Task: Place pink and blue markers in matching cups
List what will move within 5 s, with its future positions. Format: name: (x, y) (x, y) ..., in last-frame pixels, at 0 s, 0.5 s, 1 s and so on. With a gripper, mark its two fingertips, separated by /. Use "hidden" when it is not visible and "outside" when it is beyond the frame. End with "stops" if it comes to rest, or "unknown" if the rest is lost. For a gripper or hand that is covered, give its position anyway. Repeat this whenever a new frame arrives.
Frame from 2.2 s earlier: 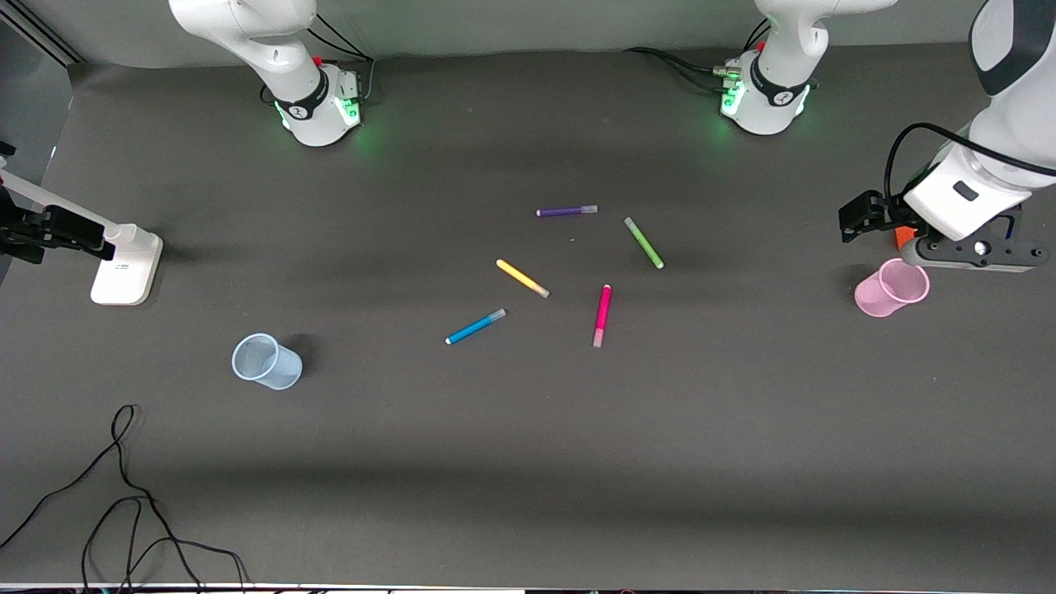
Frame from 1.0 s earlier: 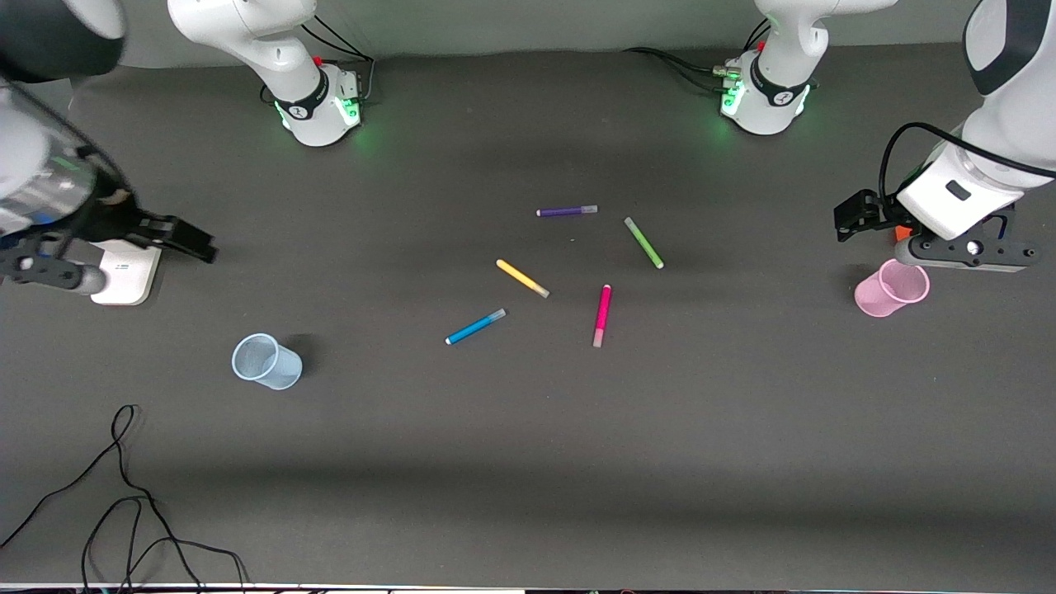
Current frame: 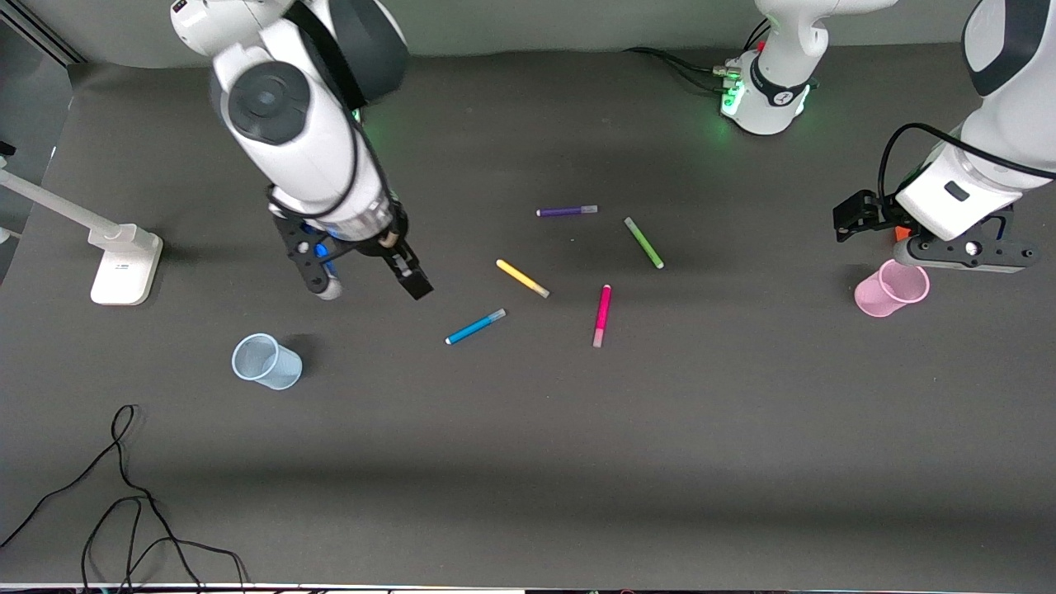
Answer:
blue marker: (475, 327) (475, 327) (475, 327) (475, 327) (475, 327) (475, 327) (475, 327) (475, 328) (475, 330) (450, 323) (371, 304)
robot's left gripper: (842, 236)/(908, 240) (842, 236)/(908, 241) (841, 236)/(908, 240) (825, 231)/(890, 237) (712, 233)/(769, 240) (639, 279)/(688, 289) (599, 302)/(642, 312) (584, 310)/(624, 321) (584, 315)/(615, 324) (589, 311)/(621, 319) (591, 310)/(622, 318)
robot's right gripper: (398, 242)/(426, 288) (440, 244)/(461, 293) (478, 248)/(499, 294) (475, 281)/(492, 323) (478, 301)/(493, 339) (478, 306)/(492, 343) (481, 312)/(492, 341) (484, 320)/(490, 334) (486, 324)/(489, 331) (470, 316)/(474, 323) (391, 285)/(398, 291)

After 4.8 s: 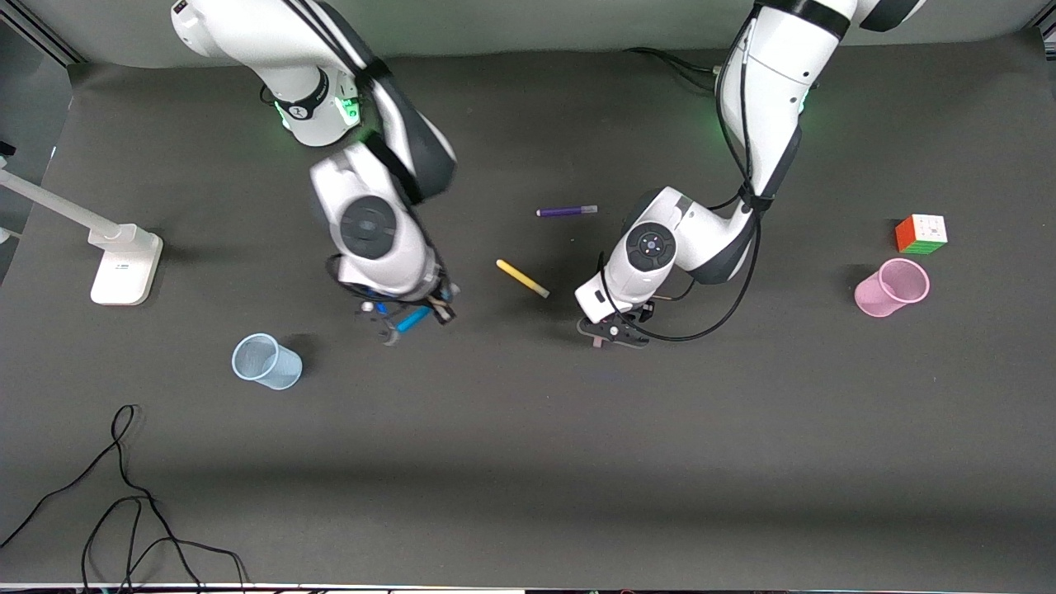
blue marker: (419, 314) (307, 292) (188, 298) (191, 307) (214, 316) (233, 324) (244, 328) (251, 332) (266, 356) stops
pink marker: (602, 315) (604, 315) (607, 317) (681, 308) (766, 298) (836, 281) (885, 256) (916, 243) (926, 257) (938, 264) (926, 274)
robot's left gripper: (590, 310)/(622, 318) (598, 312)/(615, 317) (604, 315)/(611, 317) (632, 308)/(640, 309) (747, 282)/(756, 286) (846, 279)/(854, 284) (897, 249)/(904, 255) (908, 241)/(914, 246) (928, 252)/(934, 257) (938, 263)/(944, 268) (924, 270)/(929, 276)
robot's right gripper: (434, 298)/(439, 305) (315, 276)/(323, 281) (178, 282)/(188, 283) (168, 273)/(178, 273) (203, 297)/(211, 297) (232, 313)/(239, 313) (247, 318)/(253, 318) (246, 320)/(253, 320) (233, 324)/(259, 324) (191, 325)/(234, 327) (148, 302)/(199, 310)

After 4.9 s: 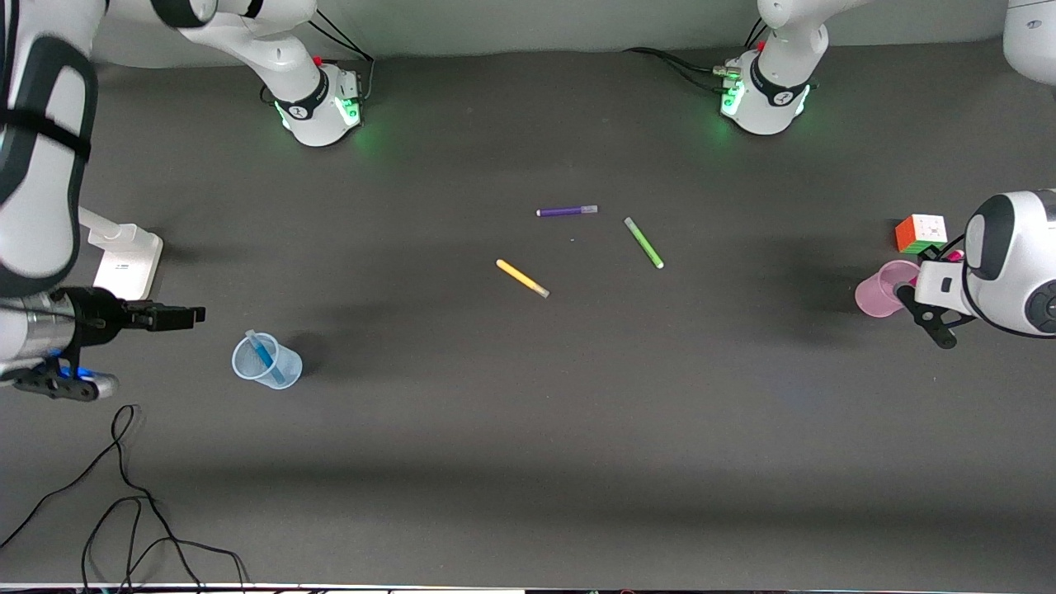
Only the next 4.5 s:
pink marker: (931, 272) (916, 277) (904, 282) stops
robot's left gripper: (926, 270)/(931, 276) (920, 265)/(931, 279) (927, 254)/(960, 290) (959, 235)/(1006, 280) (913, 244)/(980, 267) (867, 270)/(937, 282) (847, 289)/(915, 302) (863, 294)/(936, 303) (874, 305)/(950, 313) (876, 255)/(950, 262)
robot's right gripper: (153, 306)/(202, 314) (139, 283)/(192, 291) (82, 257)/(137, 266) (71, 253)/(126, 263) (65, 254)/(122, 259) (63, 251)/(124, 252) stops

